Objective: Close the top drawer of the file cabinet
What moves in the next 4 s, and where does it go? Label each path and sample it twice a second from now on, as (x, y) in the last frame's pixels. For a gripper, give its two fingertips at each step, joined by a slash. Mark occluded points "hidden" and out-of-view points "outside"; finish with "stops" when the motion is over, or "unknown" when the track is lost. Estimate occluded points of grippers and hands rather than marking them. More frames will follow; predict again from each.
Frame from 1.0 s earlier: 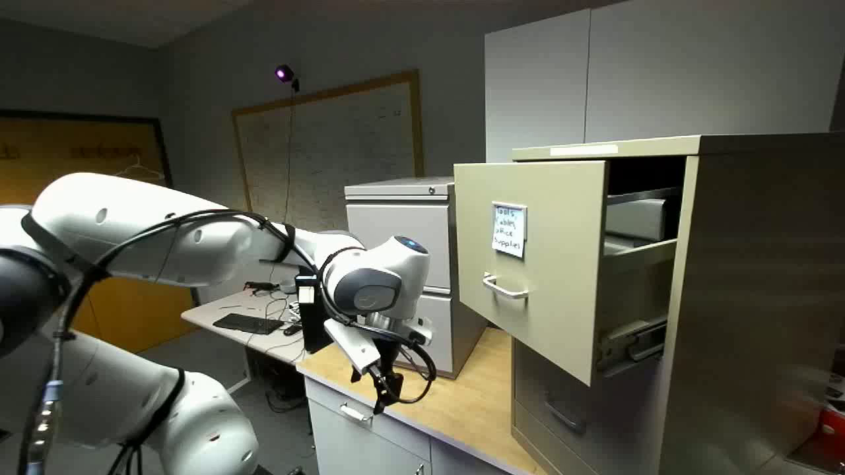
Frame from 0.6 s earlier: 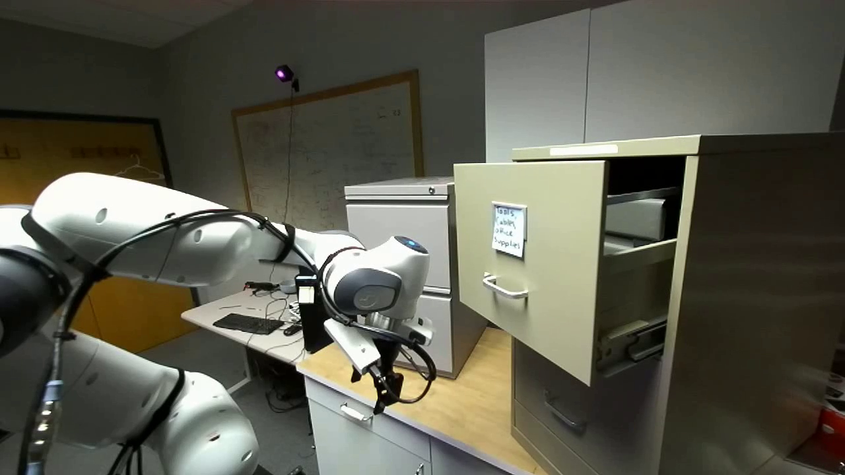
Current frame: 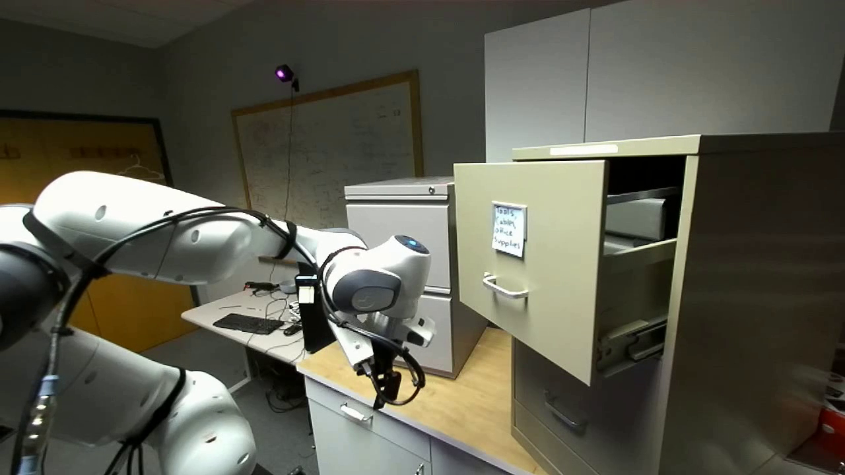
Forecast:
beige file cabinet drawer: (561, 259) (561, 259) (561, 259) (561, 259) (563, 258) (566, 257) (577, 254) (588, 252) (594, 249)
gripper: (377, 408)/(361, 376) (401, 381)/(394, 360) (428, 339)/(427, 336) (453, 298)/(453, 298) (474, 277)/(474, 277) (479, 276)/(479, 276) (496, 273)/(496, 272) (511, 269)/(511, 269) (520, 268)/(520, 267)

